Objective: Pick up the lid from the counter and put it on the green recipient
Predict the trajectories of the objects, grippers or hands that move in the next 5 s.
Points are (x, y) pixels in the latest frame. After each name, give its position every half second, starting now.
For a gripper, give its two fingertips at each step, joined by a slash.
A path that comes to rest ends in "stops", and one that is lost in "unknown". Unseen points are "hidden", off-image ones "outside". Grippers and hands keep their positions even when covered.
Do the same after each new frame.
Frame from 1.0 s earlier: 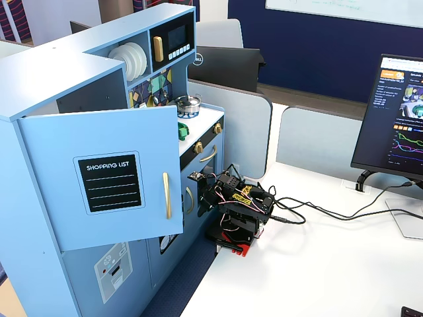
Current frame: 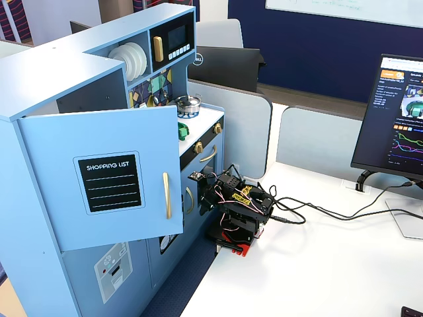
green toy pot: (178, 131) (178, 131) (178, 131) (178, 131) (178, 131) (178, 131) (177, 131) (176, 130) (175, 122) (172, 110) hidden
black robot gripper: (198, 216)/(200, 216) (197, 174)/(199, 172) (184, 147)/(187, 146) (177, 143)/(182, 141) (174, 142)/(185, 135) (171, 138)/(183, 130) (169, 136)/(180, 130) (168, 136)/(177, 131) (168, 128)/(176, 124) (165, 116)/(173, 112) (160, 120)/(167, 116)

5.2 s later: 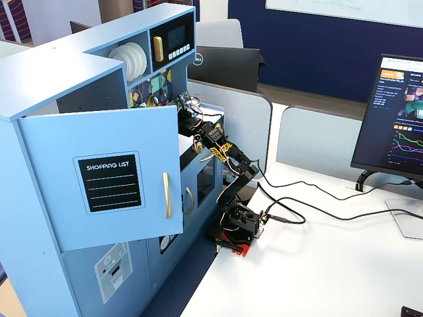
black robot gripper: (158, 122)/(165, 117) (150, 129)/(157, 124) (149, 129)/(156, 124) (151, 129)/(158, 124) (153, 129)/(161, 123) (152, 129)/(162, 122) (151, 129)/(162, 122) (155, 130)/(165, 123) (167, 139)/(176, 133) (186, 179)/(191, 177) (199, 208)/(201, 207)

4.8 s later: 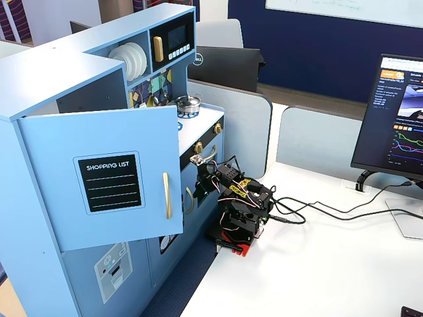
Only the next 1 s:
black robot gripper: (197, 203)/(200, 203) (202, 214)/(204, 214) (201, 215)/(203, 215)

